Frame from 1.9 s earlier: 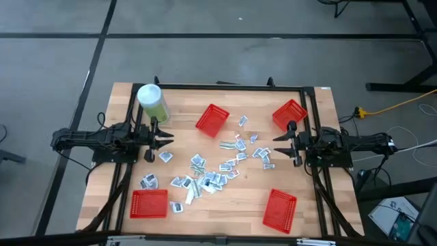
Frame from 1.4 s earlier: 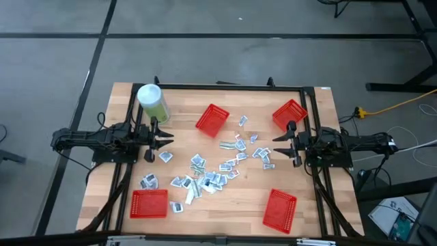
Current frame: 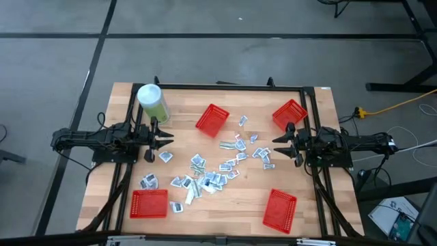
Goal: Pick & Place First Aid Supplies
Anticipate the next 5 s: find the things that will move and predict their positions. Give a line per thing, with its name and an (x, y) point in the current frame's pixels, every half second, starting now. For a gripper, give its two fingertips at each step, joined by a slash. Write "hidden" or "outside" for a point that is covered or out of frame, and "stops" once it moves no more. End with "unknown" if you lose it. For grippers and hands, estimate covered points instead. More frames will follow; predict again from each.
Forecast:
small white first aid packet: (242, 156) (242, 156) (242, 156) (242, 156) (241, 156) (241, 155) (240, 154) (239, 154) (227, 157) (217, 147) (213, 124)
robot's right gripper: (274, 149)/(273, 141) (272, 144)/(272, 136) (264, 152)/(264, 145) (251, 162)/(250, 153) (242, 161)/(241, 154) (241, 155)/(242, 150) (242, 153)/(242, 152) (235, 155)/(235, 154) (226, 157)/(226, 156) (215, 146)/(215, 146) (216, 121)/(216, 120)

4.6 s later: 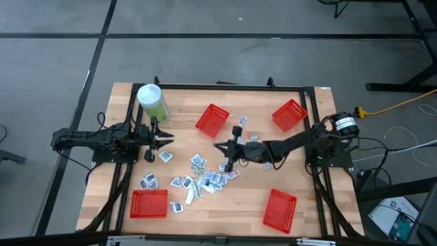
small white first aid packet: (215, 144) (213, 119) stops
robot's right gripper: (214, 141)/(214, 140) (216, 118)/(217, 117) (215, 114)/(215, 112) (214, 118)/(217, 112) (216, 140)/(217, 133) (228, 161)/(228, 154) (235, 157)/(236, 151) (239, 149)/(240, 142) (240, 149)/(241, 143) (240, 158)/(240, 151) (240, 164)/(240, 157)

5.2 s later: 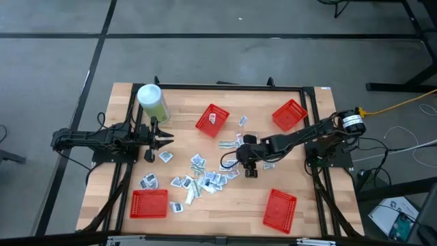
blue and white wipe packet: (232, 163) (233, 163) (233, 164) (232, 163) (230, 158) (221, 142) (214, 126) (214, 120) (212, 126) (210, 129) (210, 129)
robot's right gripper: (239, 163)/(239, 156) (240, 164)/(240, 157) (240, 164)/(240, 158) (241, 162)/(241, 161) (237, 158)/(237, 158) (222, 146)/(222, 146) (217, 124)/(217, 124) (217, 121)/(217, 121) (216, 122)/(217, 119) (215, 134)/(217, 129) (222, 149)/(223, 144)

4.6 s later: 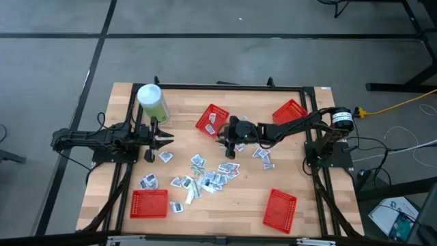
robot's right gripper: (216, 139)/(217, 134) (223, 149)/(223, 144) (224, 145)/(225, 140) (225, 145)/(225, 143) (224, 146)/(224, 146) (226, 141)/(226, 140) (234, 136)/(234, 136) (253, 124)/(253, 124) (278, 108)/(279, 107) (294, 104)/(295, 103) (296, 102)/(297, 102)

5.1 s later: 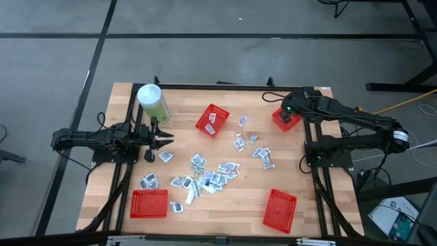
small white first aid packet: (240, 139) (240, 139) (240, 139) (240, 139) (240, 139) (240, 139) (240, 139) (240, 139) (237, 140) (233, 140) (226, 139)
robot's right gripper: (295, 103)/(298, 101) (292, 106)/(297, 103) (275, 114)/(278, 111) (264, 121)/(267, 117) (250, 134)/(252, 130) (246, 137)/(249, 134) (242, 139)/(245, 136) (241, 143)/(244, 140) (241, 141)/(242, 140) (241, 141)/(241, 141) (231, 138)/(231, 138)

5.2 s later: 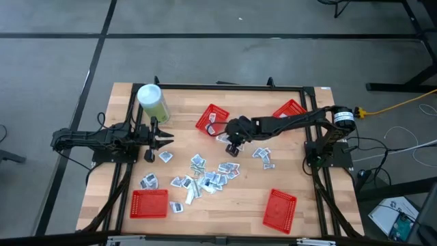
small white first aid packet: (223, 139) (226, 141) (227, 143) (227, 143) (227, 142) (226, 141) (227, 142) (225, 145) (214, 136) (209, 125) (213, 120)
robot's right gripper: (228, 136)/(228, 136) (220, 129)/(221, 128) (226, 139)/(226, 138) (226, 141)/(225, 135) (227, 139)/(226, 132) (226, 139)/(226, 132) (228, 137)/(228, 137) (226, 143)/(226, 143) (212, 134)/(212, 134) (212, 118)/(212, 118) (212, 117)/(212, 115)

